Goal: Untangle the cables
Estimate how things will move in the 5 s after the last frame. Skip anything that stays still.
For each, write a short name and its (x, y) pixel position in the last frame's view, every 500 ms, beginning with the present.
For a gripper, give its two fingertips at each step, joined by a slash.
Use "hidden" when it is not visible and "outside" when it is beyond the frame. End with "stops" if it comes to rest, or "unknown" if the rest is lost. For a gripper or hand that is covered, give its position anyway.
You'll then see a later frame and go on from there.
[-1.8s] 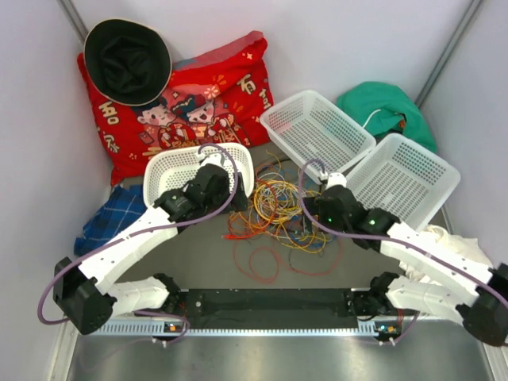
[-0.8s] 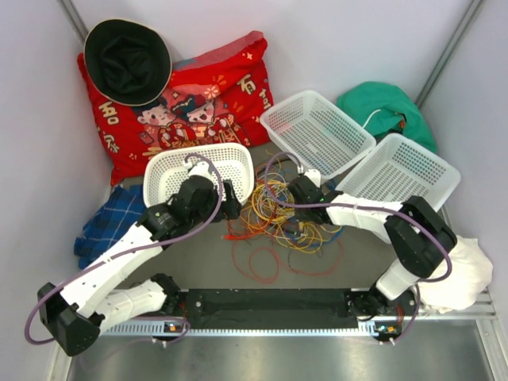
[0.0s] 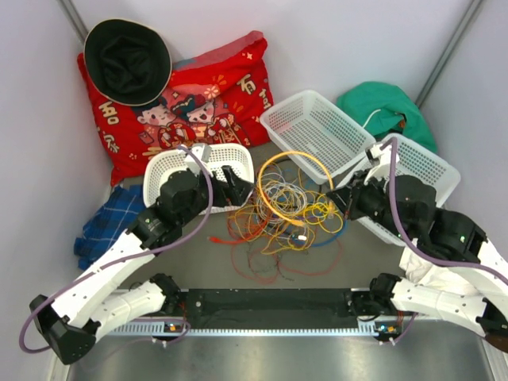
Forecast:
thick yellow ethernet cable: (294, 186) (294, 198) (298, 185) (291, 145) (286, 147) (282, 148) (268, 152) (249, 162) (229, 173) (209, 185) (207, 186)
thin yellow wire: (286, 224) (287, 230) (292, 226) (289, 213) (289, 213) (289, 211) (299, 201) (301, 195) (293, 197) (285, 198) (284, 201)
robot's left gripper: (228, 183)/(252, 184) (252, 169)/(272, 176) (272, 170)/(272, 170) (256, 131)/(256, 131) (253, 137)/(253, 137) (252, 136)/(252, 136) (245, 142)/(245, 142) (203, 144)/(203, 144) (162, 167)/(186, 155) (165, 170)/(190, 154) (158, 192)/(183, 175)
robot's right gripper: (328, 191)/(328, 191) (327, 202)/(327, 202) (320, 209)/(333, 203) (319, 216)/(344, 207) (299, 211)/(321, 202) (288, 203)/(290, 202) (332, 183)/(332, 183) (348, 192)/(348, 192) (345, 193)/(345, 193) (284, 182)/(284, 182) (225, 149)/(225, 149)

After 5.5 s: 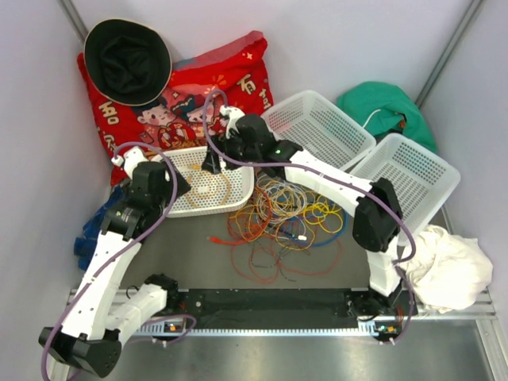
thin yellow wire: (284, 205) (284, 205) (284, 205) (284, 205) (287, 201) (290, 199) (293, 197) (295, 190) (299, 173) (282, 104) (261, 88)
robot's left gripper: (157, 198)/(182, 181) (179, 206)/(202, 192) (194, 210)/(219, 199) (190, 212)/(216, 201) (205, 203)/(229, 194) (258, 185)/(273, 186) (291, 190)/(308, 200) (288, 193)/(295, 196) (293, 175)/(294, 175) (275, 131)/(275, 131) (247, 78)/(247, 78)
robot's right gripper: (203, 166)/(223, 159) (266, 216)/(284, 209) (263, 213)/(280, 206) (256, 199)/(259, 198) (293, 190)/(293, 190) (318, 190)/(318, 190) (327, 187)/(327, 187) (342, 184)/(342, 184) (346, 194)/(346, 194) (339, 206)/(353, 200) (331, 213)/(348, 206)

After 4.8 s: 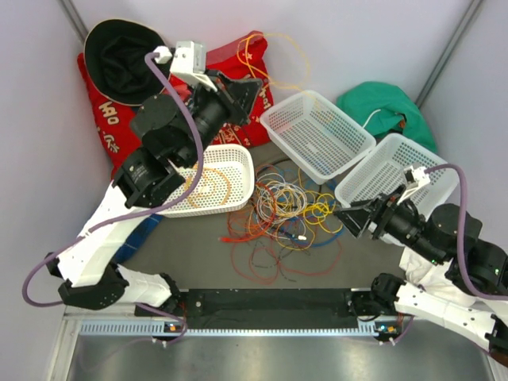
thin yellow wire: (271, 66) (238, 119) (207, 162) (206, 173) stops
thin yellow wire: (297, 221) (297, 221) (297, 221) (297, 221) (297, 221) (297, 221) (297, 221) (307, 209) (320, 195) (316, 197) (310, 202)
coiled bright yellow cable: (322, 211) (322, 211) (322, 211) (322, 211) (322, 211) (322, 211) (322, 211) (325, 212) (328, 212) (330, 217) (330, 227)
robot's left gripper: (259, 80)/(259, 80) (218, 105)/(218, 105) (182, 141)/(182, 141) (179, 162)/(206, 150) (230, 194)/(258, 191) (227, 200)/(254, 196) (220, 202)/(247, 198) (234, 193)/(259, 192) (282, 197)/(299, 205) (301, 218)/(318, 234) (314, 216)/(314, 216)
robot's right gripper: (334, 209)/(350, 202) (332, 212)/(349, 206) (330, 212)/(348, 206) (322, 215)/(342, 209) (314, 225)/(338, 221) (303, 211)/(325, 213) (304, 204)/(304, 204) (319, 190)/(319, 190) (330, 198)/(330, 198) (334, 193)/(334, 193) (337, 196)/(343, 195)

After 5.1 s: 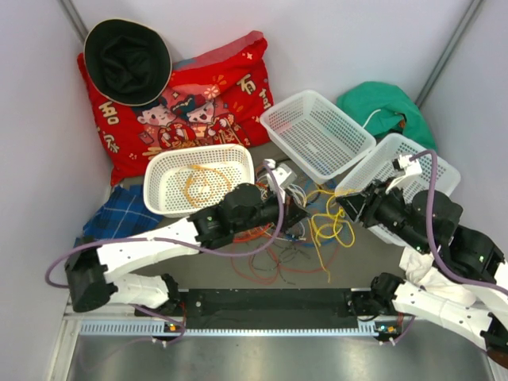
thin yellow wire: (310, 202) (281, 192) (236, 155) (234, 156) (233, 156) (233, 158) (234, 162) (217, 167) (200, 175) (198, 183) (198, 183)
coiled bright yellow cable: (330, 229) (326, 262) stops
robot's left gripper: (310, 212)/(310, 212) (262, 173)/(262, 173) (191, 135)/(191, 135) (199, 138)/(199, 138) (200, 138)/(200, 138) (198, 146)/(198, 146) (221, 162)/(221, 162) (179, 160)/(179, 160) (151, 172)/(151, 172) (156, 171)/(177, 152) (247, 214)/(270, 215)
robot's right gripper: (337, 197)/(344, 195) (332, 202)/(339, 200) (330, 206)/(338, 204) (302, 239)/(317, 233) (289, 232)/(300, 228) (298, 205)/(298, 205) (309, 151)/(309, 151) (246, 160)/(246, 160) (208, 152)/(211, 151) (224, 154)/(242, 149) (281, 212)/(298, 206)

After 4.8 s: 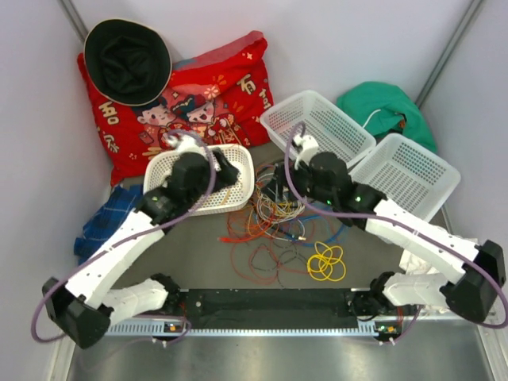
red ethernet cable: (254, 216) (254, 216) (254, 220) (262, 222) (283, 205) (293, 200) (291, 204) (281, 195) (309, 159) (364, 135) (350, 124)
thin orange wire: (248, 222) (248, 222) (250, 223) (255, 226) (260, 230) (264, 231) (264, 231) (264, 231) (268, 233) stops
robot's left gripper: (214, 179)/(236, 171) (252, 232)/(278, 236) (254, 230)/(274, 233) (273, 230)/(273, 230) (299, 203)/(299, 203) (305, 218)/(305, 218) (300, 221)/(300, 221) (299, 225)/(299, 225) (282, 212)/(302, 227) (253, 209)/(280, 214) (245, 221)/(273, 223)
robot's right gripper: (262, 188)/(279, 182) (296, 215)/(313, 210) (306, 224)/(324, 219) (313, 220)/(331, 216) (334, 203)/(352, 198) (334, 186)/(354, 182) (298, 188)/(316, 186) (300, 182)/(300, 182) (326, 152)/(326, 152) (373, 129)/(373, 129) (380, 124)/(380, 124)

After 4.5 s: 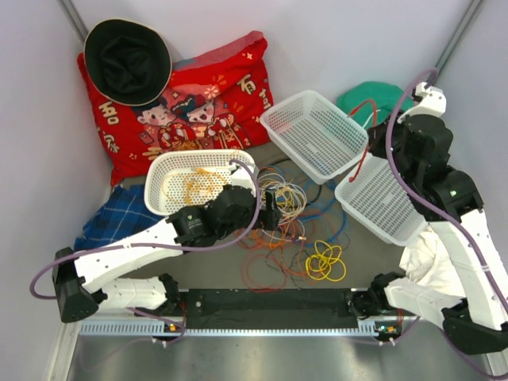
red ethernet cable: (364, 135) (350, 124) (335, 113) (323, 126) (315, 147) stops
thin orange wire: (271, 233) (271, 233) (271, 233) (271, 233) (271, 233) (271, 233) (273, 229) (280, 206) (289, 201) (298, 199) (312, 214)
thin red wire: (280, 264) (280, 264) (280, 264) (280, 264) (280, 264) (280, 264) (281, 263) (283, 259) (288, 254) (292, 249) (292, 249)
robot's left gripper: (253, 209)/(280, 214) (245, 221)/(273, 223) (242, 226)/(269, 229) (245, 225)/(272, 228) (246, 226)/(273, 226) (237, 236)/(263, 234) (235, 239)/(260, 236) (233, 234)/(259, 232) (254, 204)/(276, 211) (288, 212)/(302, 225) (309, 219)/(309, 219)
robot's right gripper: (373, 129)/(373, 129) (380, 124)/(380, 124) (348, 100)/(348, 100) (313, 101)/(328, 108) (287, 171)/(303, 170) (277, 236)/(292, 231) (285, 232)/(290, 231) (291, 202)/(291, 202) (307, 195)/(307, 195) (307, 195)/(307, 195) (302, 201)/(304, 201)

